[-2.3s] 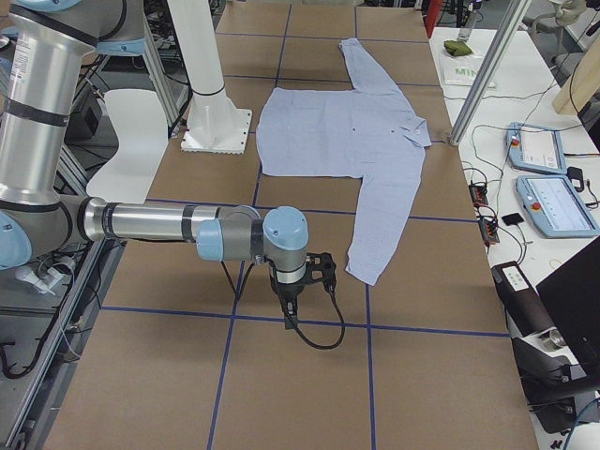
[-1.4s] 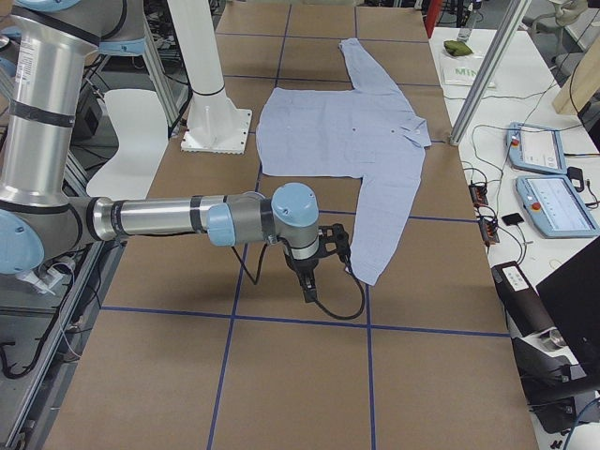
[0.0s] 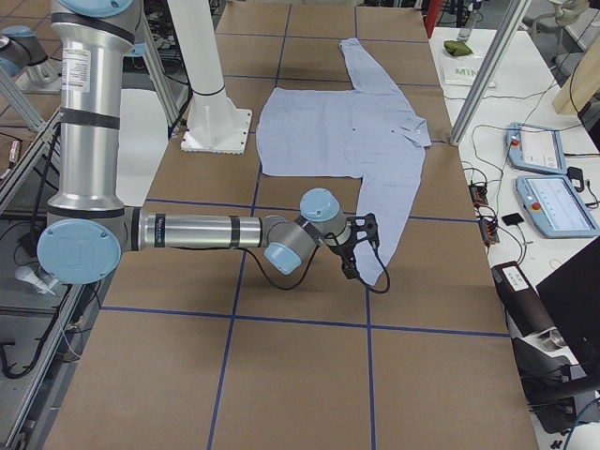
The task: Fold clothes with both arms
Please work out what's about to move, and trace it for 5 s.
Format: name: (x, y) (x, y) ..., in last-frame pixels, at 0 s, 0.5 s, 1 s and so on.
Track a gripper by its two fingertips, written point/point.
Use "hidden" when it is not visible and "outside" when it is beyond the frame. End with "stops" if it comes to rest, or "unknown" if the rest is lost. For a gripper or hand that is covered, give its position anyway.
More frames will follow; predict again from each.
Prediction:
light blue shirt: (352, 143) (352, 143) (352, 143) (352, 143) (352, 143) (352, 143) (352, 141) (350, 135) (348, 131) (345, 128) (344, 127)
robot's right gripper: (353, 248)/(356, 275) (352, 243)/(352, 268) (354, 249)/(353, 270) (355, 256)/(355, 275) (356, 262)/(356, 271) (355, 266)/(355, 266) (365, 244)/(365, 244) (391, 177)/(391, 177) (388, 118)/(388, 118) (375, 88)/(375, 88) (365, 84)/(365, 84)

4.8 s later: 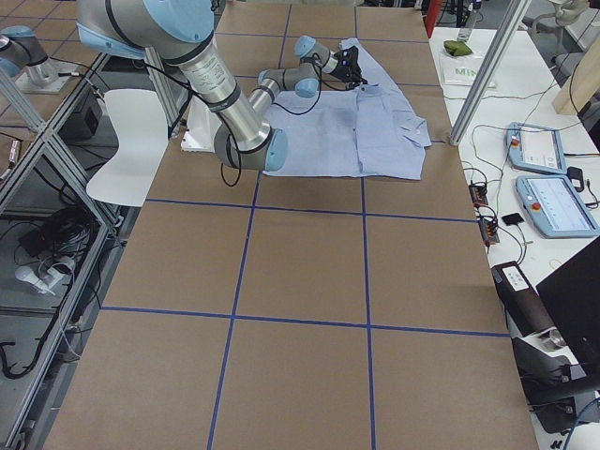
robot's left gripper: outside outside outside outside outside/(349, 4) (350, 13)/(344, 20) (346, 28)/(343, 33) (346, 38)/(344, 42) (345, 42)/(344, 45) (345, 44)/(345, 44) (353, 47)/(353, 47)
robot's right gripper: (368, 84)/(368, 84) (363, 85)/(362, 87) (360, 81)/(358, 92) (367, 91)/(363, 105) (370, 111)/(371, 127) (361, 142)/(367, 160) (354, 168)/(362, 189) (353, 173)/(361, 195) stops

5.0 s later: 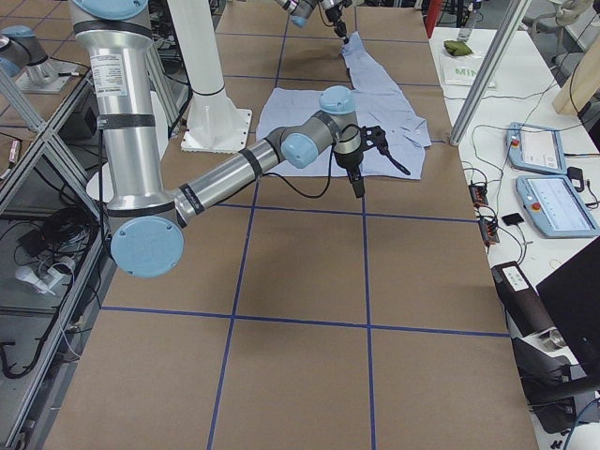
robot's left gripper: (352, 46)/(351, 46) (364, 63)/(364, 63) (371, 92)/(371, 92) (370, 111)/(370, 111) (361, 122)/(361, 122) (358, 127)/(355, 129) (351, 117)/(342, 124) (334, 91)/(324, 97) (312, 69)/(306, 76) (288, 78)/(285, 86) (284, 84)/(283, 91)
robot's right gripper: (352, 175)/(360, 196) (353, 175)/(360, 196) (353, 174)/(361, 196) (353, 174)/(361, 196) (354, 174)/(361, 195) (354, 175)/(361, 197) (349, 164)/(354, 186) (320, 140)/(321, 162) (288, 138)/(286, 157) (281, 138)/(279, 157) (282, 138)/(279, 157)

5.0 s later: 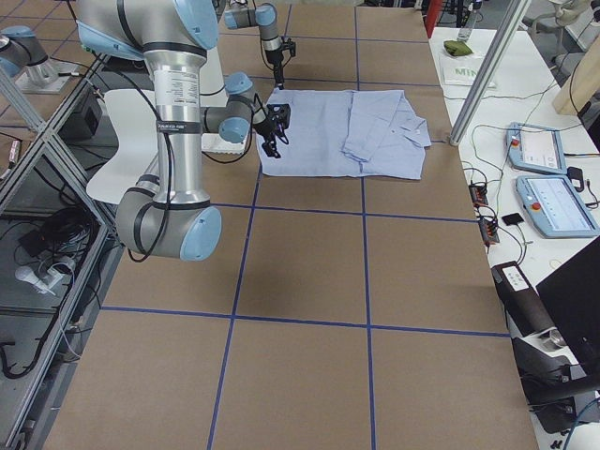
robot's right gripper: (282, 138)/(279, 157) (282, 138)/(279, 157) (282, 139)/(279, 158) (282, 140)/(279, 158) (282, 141)/(279, 159) (281, 142)/(278, 161) (272, 149)/(268, 167) (265, 161)/(262, 175) (265, 166)/(263, 177) stops

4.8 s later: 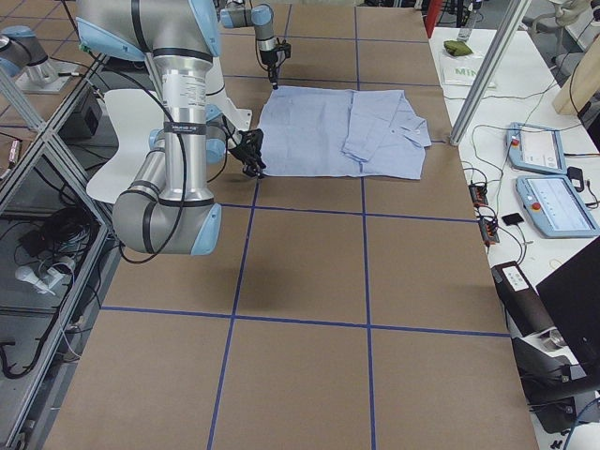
light blue shirt: (341, 133) (341, 133) (341, 133) (341, 133) (341, 133) (341, 133) (339, 130) (335, 126) (332, 122) (336, 123) (339, 125)
robot's left gripper: (277, 90)/(277, 90) (277, 90)/(277, 90) (276, 88)/(276, 88) (276, 87)/(276, 87) (276, 88)/(276, 88) (276, 88)/(276, 88) (276, 87)/(276, 87) (276, 86)/(276, 86) (266, 66)/(266, 66) (269, 39)/(269, 39) (306, 51)/(306, 52)
robot's right gripper: (265, 168)/(263, 177) (265, 169)/(265, 169) (266, 164)/(266, 164) (267, 165)/(267, 165) (270, 167)/(268, 175) (270, 167)/(268, 177) (270, 169)/(269, 171) (271, 166)/(271, 166) (264, 140)/(264, 140) (266, 114)/(266, 115) (300, 114)/(300, 114)

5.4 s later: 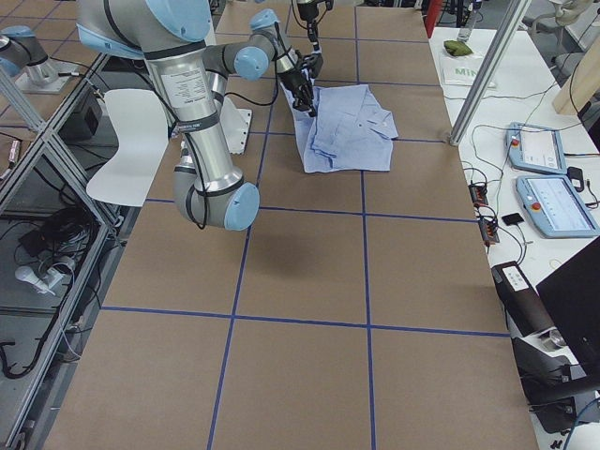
robot's left gripper: (331, 46)/(331, 46) (354, 52)/(354, 53) (368, 73)/(368, 73) (370, 77)/(370, 77) (373, 76)/(372, 76) (374, 76)/(374, 76) (376, 76)/(376, 76) (380, 67)/(377, 73) (365, 59)/(358, 68) (337, 69)/(331, 76) (325, 81)/(320, 87)
robot's right gripper: (331, 121)/(331, 121) (360, 127)/(360, 127) (371, 143)/(371, 143) (379, 152)/(379, 152) (383, 149)/(383, 149) (388, 151)/(388, 151) (392, 154)/(392, 155) (394, 139)/(393, 152) (386, 135)/(384, 153) stops

